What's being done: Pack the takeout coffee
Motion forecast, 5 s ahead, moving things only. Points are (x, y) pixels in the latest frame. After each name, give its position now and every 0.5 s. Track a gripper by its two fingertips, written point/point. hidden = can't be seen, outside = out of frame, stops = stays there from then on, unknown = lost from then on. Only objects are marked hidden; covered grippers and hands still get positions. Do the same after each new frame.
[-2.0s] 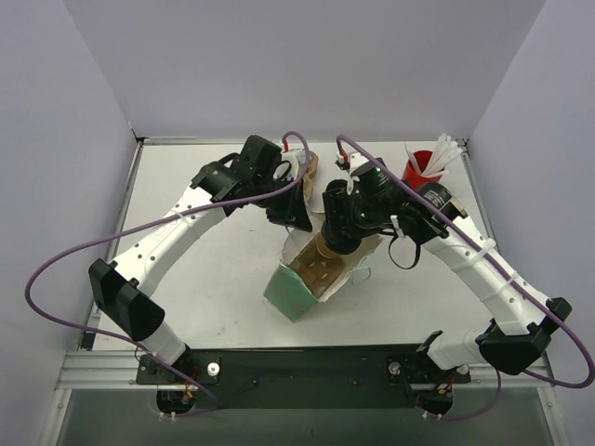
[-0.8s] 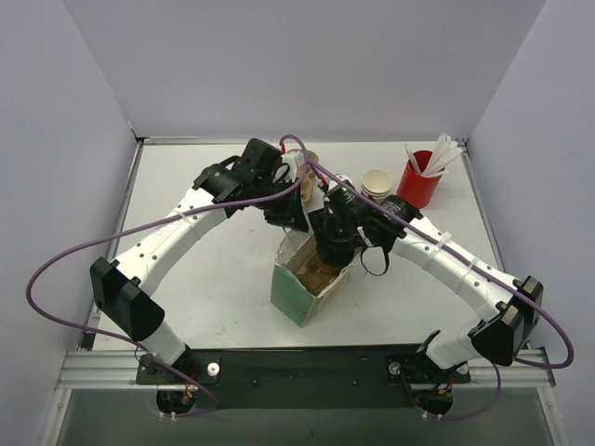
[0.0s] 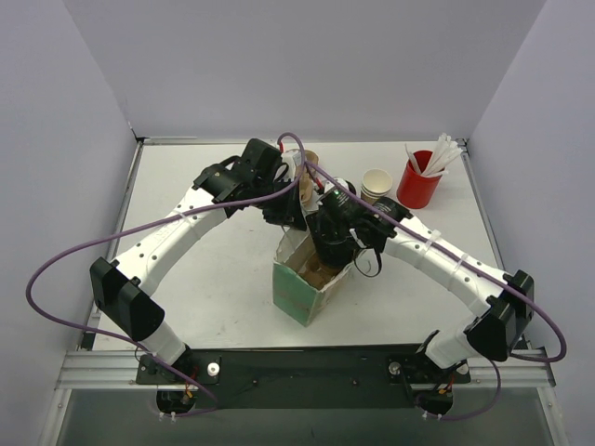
green paper bag: (315, 268) (314, 267) (314, 264) (315, 259) (315, 254) (319, 255) stops
brown coffee cup with black lid: (333, 257) (331, 256) (328, 254) (324, 251) (321, 246) (321, 245) (321, 247) (321, 249) stops
brown pulp cup carrier: (322, 271) (320, 270) (318, 267) (317, 261) (315, 255) (318, 256) (319, 257) hidden hidden hidden hidden
robot's left gripper: (305, 227)/(305, 227) (305, 227)/(305, 227) (301, 226)/(302, 226) (297, 219)/(297, 219) (289, 216)/(290, 216) (290, 218)/(290, 218) (288, 220)/(289, 220) stops
robot's right gripper: (318, 252)/(341, 244) (317, 248)/(340, 241) (315, 248)/(339, 242) (308, 240)/(333, 236) (306, 234)/(331, 231) (304, 234)/(329, 233) (304, 240)/(329, 239) (303, 243)/(328, 242) stops

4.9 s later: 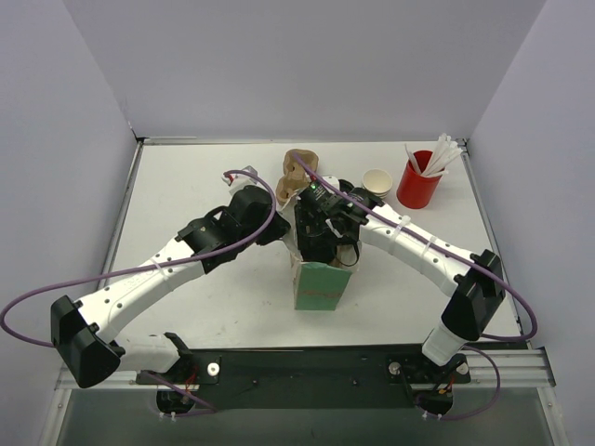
robot's right gripper: (302, 247)/(327, 245) (301, 248)/(325, 246) (302, 246)/(326, 244) (302, 243)/(326, 241) (301, 241)/(325, 240) (304, 235)/(328, 233) (302, 251)/(326, 247) (303, 259)/(327, 254) (303, 266)/(326, 260) (304, 273)/(327, 267) (305, 274)/(329, 269)

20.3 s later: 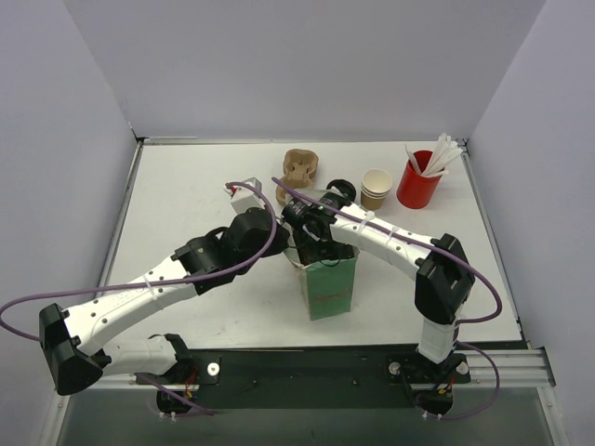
robot's right gripper: (305, 275)/(335, 269) (305, 272)/(336, 266) (304, 271)/(336, 264) (304, 270)/(336, 264) (304, 269)/(336, 262) (305, 269)/(337, 262) (305, 268)/(338, 262) (306, 269)/(338, 262) (305, 266)/(338, 259) (309, 264)/(341, 256) (305, 262)/(338, 254)

